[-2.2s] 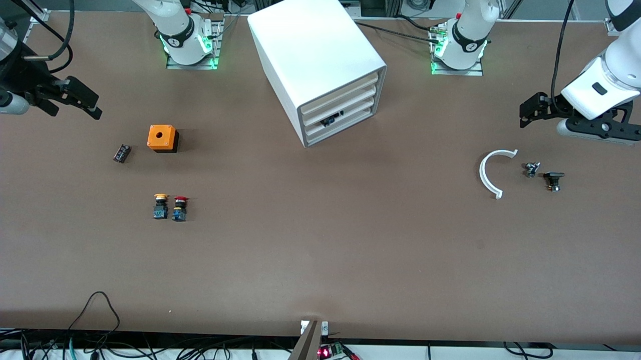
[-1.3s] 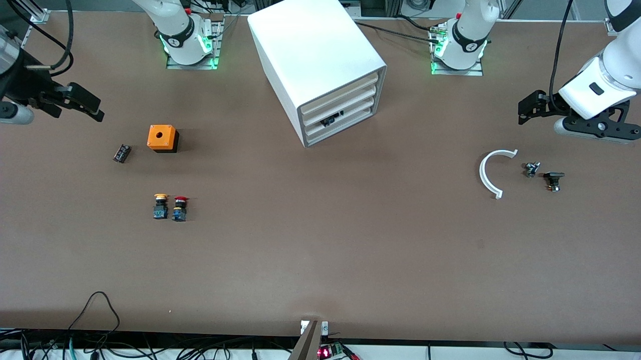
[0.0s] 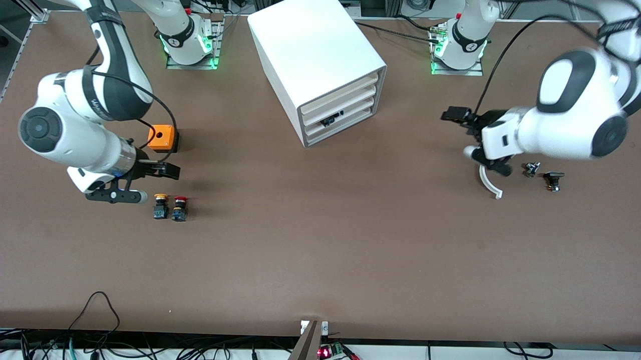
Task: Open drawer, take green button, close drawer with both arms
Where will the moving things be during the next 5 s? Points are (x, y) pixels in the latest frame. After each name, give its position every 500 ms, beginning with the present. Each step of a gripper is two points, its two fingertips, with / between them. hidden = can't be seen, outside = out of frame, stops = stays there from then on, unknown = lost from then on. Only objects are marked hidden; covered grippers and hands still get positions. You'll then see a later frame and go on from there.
white drawer: (327, 102) (327, 102) (327, 102) (327, 102) (327, 102) (330, 107) (339, 118) (348, 129) (354, 136) stops
green push button: (332, 119) (332, 119) (332, 119) (332, 119) (332, 119) (335, 124) (344, 137) (353, 150) (359, 157) stops
robot's left gripper: (443, 116)/(466, 130) (410, 131)/(422, 146) (394, 127)/(401, 141) (369, 119)/(373, 133) (358, 115)/(359, 124) (350, 109)/(351, 115) (350, 112)/(350, 114) (368, 141)/(368, 143) (376, 151)/(377, 153) (389, 155)/(394, 165) (422, 151)/(436, 162)
robot's right gripper: (144, 174)/(175, 176) (155, 179)/(186, 186) (159, 184)/(189, 193) (177, 181)/(207, 194) (195, 176)/(223, 193) (216, 167)/(240, 190) (235, 161)/(255, 187) (267, 153)/(284, 180) (314, 148)/(330, 174) (338, 151)/(354, 174) (344, 152)/(361, 172)

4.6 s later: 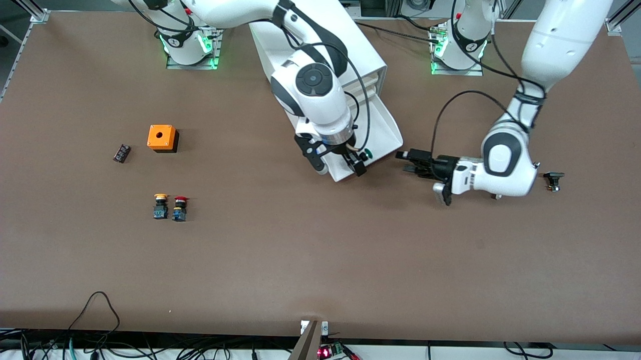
white drawer: (354, 136) (354, 136) (354, 136) (354, 136) (354, 136) (354, 136) (353, 136) (349, 130) (333, 108) (330, 105) (327, 102)
green push button: (359, 157) (359, 157) (359, 157) (355, 161) (328, 172) (259, 189) (197, 202) (201, 210) stops
robot's left gripper: (396, 156)/(403, 167) (429, 151)/(445, 161) (437, 140)/(465, 143) (451, 142)/(485, 140) (447, 161)/(480, 156) (392, 183)/(418, 172) (374, 180)/(397, 168) (358, 168)/(381, 157) (339, 144)/(362, 133) (328, 130)/(351, 119) (329, 133)/(352, 122)
robot's right gripper: (342, 152)/(358, 173) (343, 153)/(360, 172) (346, 155)/(359, 169) (349, 161)/(357, 169) (321, 173)/(331, 181) (240, 197)/(253, 202) (188, 212)/(201, 212) (193, 218)/(205, 217) (194, 218)/(208, 216) (163, 228)/(191, 225) (134, 208)/(166, 204)

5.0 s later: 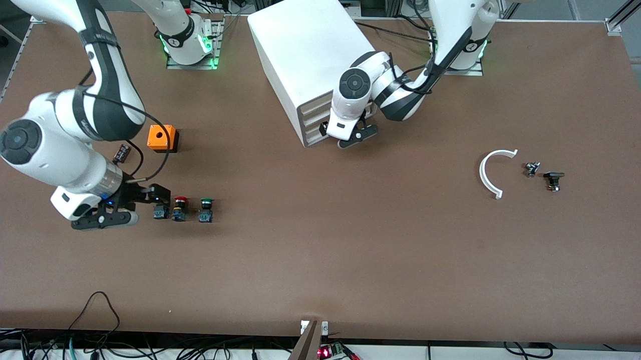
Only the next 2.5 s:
robot's left gripper: (329, 133)/(352, 122) (367, 142)/(396, 134) (428, 143)/(466, 144) (511, 136)/(551, 141) (527, 128)/(568, 133) (521, 127)/(562, 133)
robot's right gripper: (134, 207)/(166, 204) (106, 172)/(142, 171) (77, 140)/(115, 140) (64, 116)/(103, 118) (62, 102)/(102, 104) (61, 107)/(102, 109)

